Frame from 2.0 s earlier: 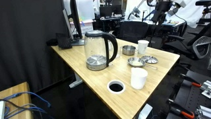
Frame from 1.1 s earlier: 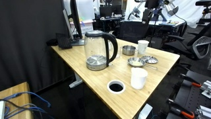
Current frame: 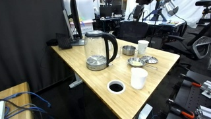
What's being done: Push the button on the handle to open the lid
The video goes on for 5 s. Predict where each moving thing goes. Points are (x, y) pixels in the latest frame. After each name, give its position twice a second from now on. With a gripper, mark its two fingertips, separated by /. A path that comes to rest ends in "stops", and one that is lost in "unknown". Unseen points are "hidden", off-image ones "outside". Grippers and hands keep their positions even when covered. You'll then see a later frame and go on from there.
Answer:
black robot gripper: (134, 24)/(135, 24) (127, 25)/(129, 25) (122, 26)/(124, 26) (121, 29)/(123, 29) (119, 30)/(121, 30) (118, 31)/(120, 31) (117, 34)/(119, 34) (117, 36)/(119, 36) stops

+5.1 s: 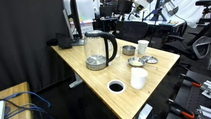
glass electric kettle: (99, 50) (98, 50) (97, 50) (97, 50) (97, 50) (97, 50) (97, 50) (96, 50) (94, 50) (90, 49) (90, 49)
round kettle lid: (94, 33) (93, 33) (92, 33) (92, 33) (92, 33) (92, 33) (92, 33) (92, 33) (91, 29) (90, 21) (91, 20)
black robot gripper: (116, 37)/(118, 37) (117, 42)/(119, 42) (115, 37)/(116, 36) (114, 31)/(115, 30) (115, 32)/(116, 32) (115, 35)/(116, 35) (114, 36)/(115, 36) (112, 36)/(114, 35) (110, 40)/(112, 39) (106, 46)/(108, 46) (111, 39)/(113, 38)

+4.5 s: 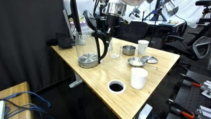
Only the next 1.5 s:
black robot gripper: (106, 47)/(108, 46) (111, 38)/(113, 38) (116, 29)/(118, 29) (120, 23)/(121, 23)

